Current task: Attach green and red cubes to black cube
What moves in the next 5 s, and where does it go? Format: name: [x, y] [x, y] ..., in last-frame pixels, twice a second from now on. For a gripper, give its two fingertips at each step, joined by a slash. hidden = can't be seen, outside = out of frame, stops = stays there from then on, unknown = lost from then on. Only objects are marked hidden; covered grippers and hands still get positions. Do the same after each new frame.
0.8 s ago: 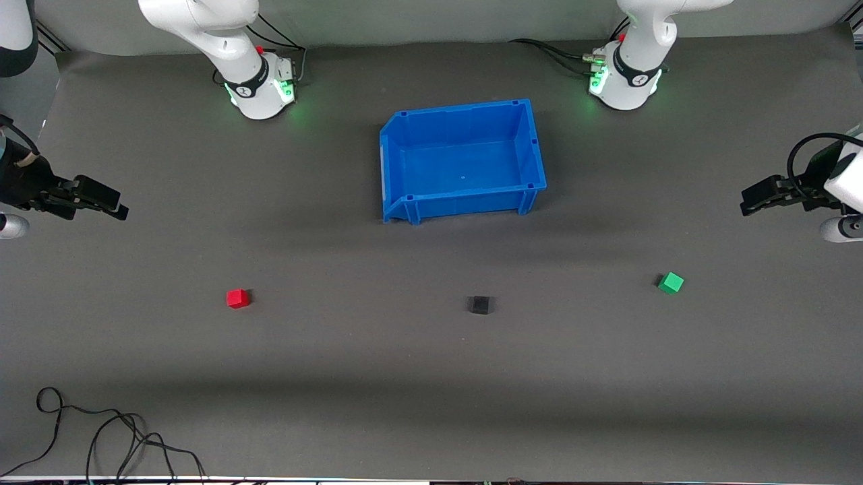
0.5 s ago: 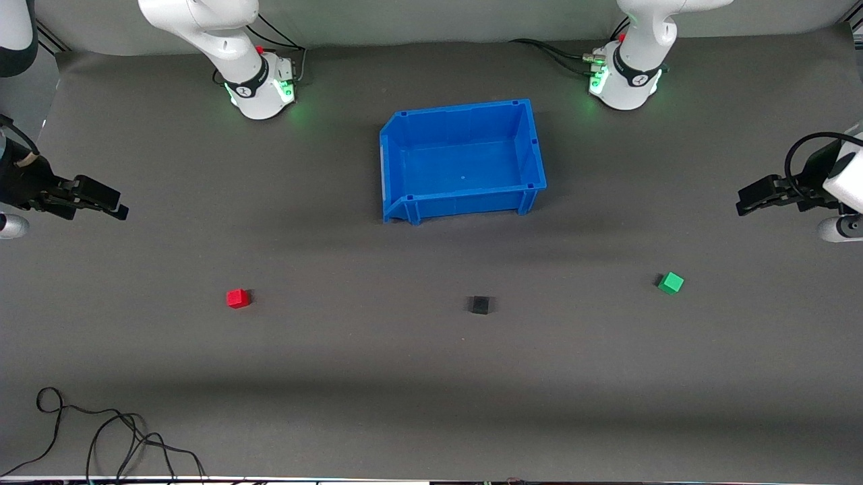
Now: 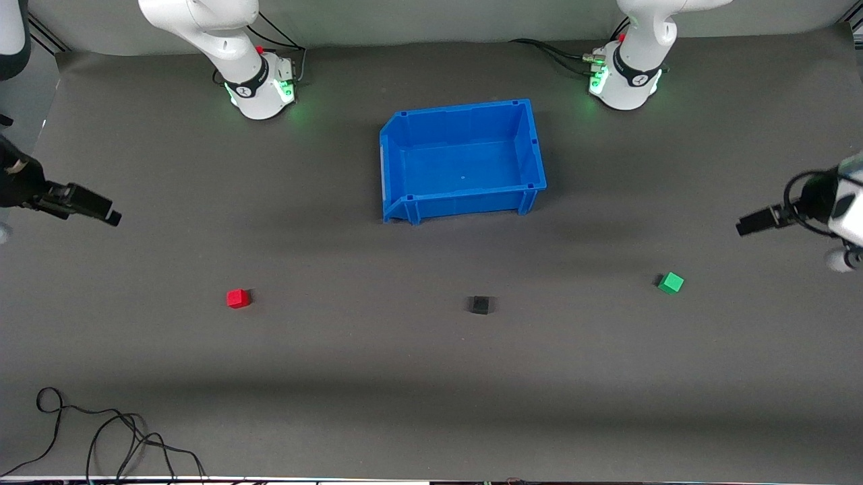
red cube: [237, 298] [237, 298] [237, 298] [237, 298] [237, 298] [237, 304] [237, 307] [237, 309] [237, 309] [244, 309] [261, 312]
green cube: [670, 283] [670, 283] [670, 283] [670, 283] [668, 283] [659, 286] [659, 286] [659, 286] [661, 287] [652, 294] [613, 303]
robot's left gripper: [739, 230]/[788, 218] [714, 265]/[750, 245] [684, 282]/[703, 253] [670, 299]/[682, 271] [672, 302]/[680, 282] [674, 295]/[675, 292] [671, 300]/[678, 283] [669, 302]/[677, 283] [659, 297]/[664, 285] [666, 306]/[669, 293] [619, 314]/[620, 299]
robot's right gripper: [72, 215]/[118, 221] [94, 231]/[115, 268] [143, 258]/[148, 300] [199, 282]/[195, 320] [228, 290]/[226, 324] [242, 296]/[241, 322] [242, 300]/[241, 318] [241, 305]/[240, 319] [241, 305]/[241, 319] [243, 303]/[242, 317] [251, 306]/[251, 321]

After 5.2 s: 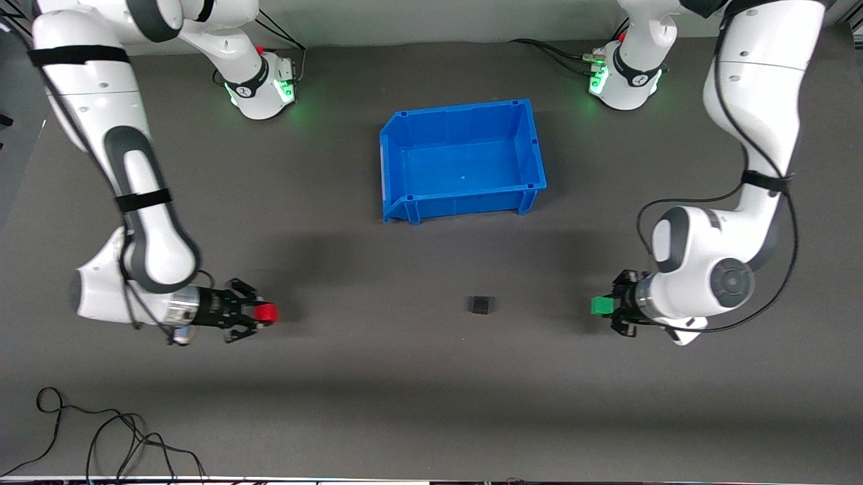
red cube: [266, 313] [340, 313] [407, 309] [446, 301] [455, 301] [465, 301] stops
green cube: [601, 306] [540, 312] [510, 310] [503, 308] stops
robot's left gripper: [605, 315]/[606, 300] [536, 321]/[536, 307] [513, 319]/[513, 305] [505, 316]/[505, 303] [502, 314]/[502, 300] [502, 314]/[502, 300] [503, 317]/[502, 298] [530, 334]/[530, 297] [600, 320]/[616, 282] [682, 277]/[719, 251] [719, 241]/[769, 230]
robot's right gripper: [269, 307]/[269, 322] [342, 309]/[341, 326] [417, 303]/[415, 319] [450, 296]/[448, 311] [459, 299]/[457, 313] [470, 297]/[468, 311] [472, 291]/[469, 317] [459, 290]/[458, 326] [362, 278]/[374, 318] [210, 242]/[236, 276] [118, 211]/[158, 232]

